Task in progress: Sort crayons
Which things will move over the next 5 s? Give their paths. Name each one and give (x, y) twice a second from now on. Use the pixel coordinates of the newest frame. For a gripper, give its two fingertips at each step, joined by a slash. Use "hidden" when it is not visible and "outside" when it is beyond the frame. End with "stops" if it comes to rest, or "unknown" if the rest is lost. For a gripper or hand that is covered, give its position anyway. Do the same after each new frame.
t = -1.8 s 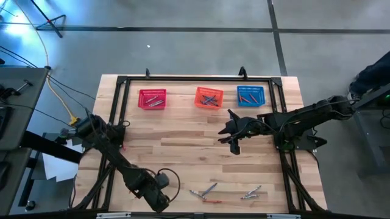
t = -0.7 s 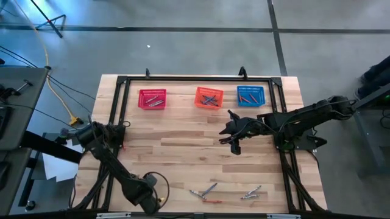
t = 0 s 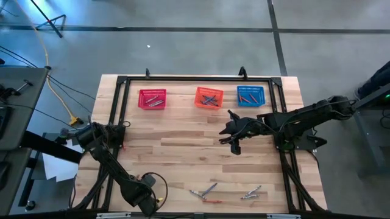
red-orange crayon: hidden hidden hidden hidden hidden (185, 153) (192, 149) (203, 143) (210, 140) (211, 141) (213, 142)
robot's left gripper: (138, 193)/(140, 196) (137, 192)/(140, 195) (139, 190)/(142, 193) (140, 192)/(142, 195) (141, 194)/(141, 194) (170, 170)/(170, 170) (196, 141)/(196, 141) (208, 134)/(208, 134) (211, 142)/(211, 142) stops
robot's right gripper: (219, 140)/(219, 134) (219, 140)/(219, 134) (219, 140)/(219, 134) (219, 140)/(219, 134) (219, 140)/(219, 134) (217, 141)/(217, 136) (214, 149)/(214, 142) (213, 146)/(213, 139) (213, 146)/(213, 139) (213, 145)/(213, 138) (213, 144)/(213, 143)

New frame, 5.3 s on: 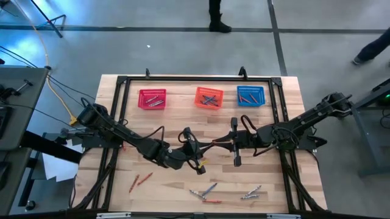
red-orange crayon: (213, 143) (213, 144) (227, 119) (245, 89) (246, 95) (246, 99) stops
robot's left gripper: (214, 143)/(214, 143) (215, 144)/(216, 148) (214, 147)/(215, 152) (213, 147)/(215, 152) (210, 148)/(212, 152) (209, 148)/(211, 152) (209, 148)/(211, 152) (209, 148)/(211, 152) (207, 144)/(209, 148) (208, 147)/(209, 152) (196, 164)/(197, 169)
robot's right gripper: (213, 143)/(213, 143) (213, 144)/(213, 143) (235, 106)/(235, 106) (252, 86)/(252, 86) (252, 87)/(252, 87) (249, 90)/(249, 90) (248, 94)/(252, 91) (246, 98)/(249, 95) (242, 140)/(242, 137) (233, 170)/(232, 165) (228, 182)/(226, 176)

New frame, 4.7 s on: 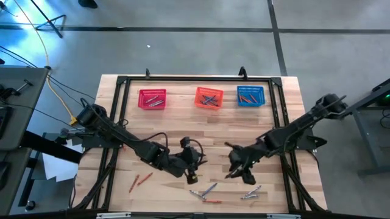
blue crayon: (210, 189) (210, 189) hidden hidden hidden hidden hidden hidden (224, 135) (226, 134) (227, 132)
robot's left gripper: (206, 156)/(207, 161) (192, 169)/(193, 174) (186, 182)/(187, 187) (186, 181)/(186, 187) (186, 181)/(186, 187) (186, 181)/(186, 187) (185, 183)/(186, 188) (187, 177)/(187, 182) (197, 146)/(200, 151) (217, 137)/(218, 143) (223, 134)/(223, 139)
robot's right gripper: (231, 177)/(230, 171) (224, 188)/(222, 182) (215, 196)/(212, 190) (214, 195)/(211, 190) (213, 189)/(210, 183) (212, 186)/(211, 182) (218, 180)/(218, 180) (224, 158)/(224, 158) (227, 136)/(227, 136) (227, 135)/(227, 135) (230, 131)/(230, 131)

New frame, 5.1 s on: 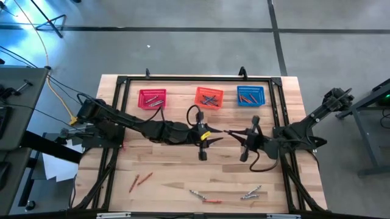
blue crayon: (227, 132) (224, 131) (223, 131) (222, 131) (222, 130) (221, 126) (216, 109) (212, 98) stops
robot's left gripper: (223, 133)/(223, 138) (223, 128)/(224, 133) (224, 127)/(225, 133) (225, 129)/(225, 133) (225, 130)/(225, 131) (224, 129)/(224, 129) (216, 100)/(216, 100) (205, 90)/(205, 90) (210, 94)/(211, 95) (212, 94)/(214, 97) (225, 135)/(223, 138)
robot's right gripper: (229, 131)/(229, 131) (227, 132)/(227, 131) (222, 131)/(222, 131) (221, 129)/(221, 129) (221, 131)/(221, 130) (223, 131)/(224, 124) (239, 126)/(241, 119) (240, 123)/(243, 117) (238, 124)/(241, 119) (238, 126)/(241, 121) (250, 153)/(252, 147)

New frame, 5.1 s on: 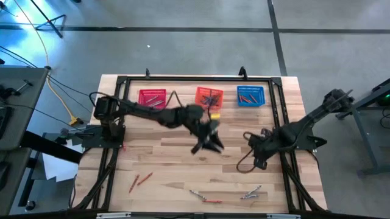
gray crayon: (253, 191) (253, 191) hidden hidden hidden hidden hidden hidden hidden hidden (241, 144)
robot's left gripper: (224, 148)/(221, 151) (220, 175)/(219, 180) (217, 182)/(217, 188) (214, 185)/(214, 191) (214, 184)/(214, 190) (214, 184)/(214, 190) (214, 183)/(214, 189) (214, 183)/(214, 189) (214, 183)/(214, 189) (214, 183)/(214, 189) (209, 168)/(210, 173)
robot's right gripper: (253, 155)/(254, 149) (262, 177)/(262, 170) (257, 194)/(255, 188) (256, 193)/(252, 187) (257, 193)/(254, 187) (261, 187)/(259, 181) (253, 184)/(250, 178) (249, 189)/(247, 183) (247, 188)/(247, 187) (246, 179)/(246, 179) (240, 153)/(240, 153)

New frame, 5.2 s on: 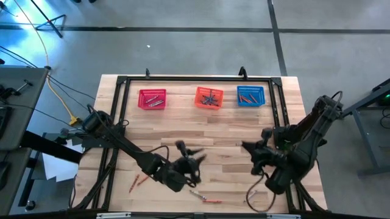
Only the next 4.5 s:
gray crayon: (241, 144) (244, 113) (229, 121) (228, 125) (227, 129) (225, 129) stops
robot's left gripper: (205, 150)/(207, 155) (195, 121)/(198, 125) (217, 121)/(219, 126) (218, 134)/(220, 140) (223, 128)/(224, 134) (225, 127)/(226, 134) (226, 127)/(226, 133) (226, 127)/(226, 133) (226, 130)/(226, 131) (226, 130)/(226, 131)
robot's right gripper: (242, 143)/(242, 143) (245, 113)/(245, 113) (229, 120)/(230, 120) (228, 126)/(228, 126) (228, 128)/(228, 128) (227, 129)/(227, 129) (225, 130)/(225, 130) stops

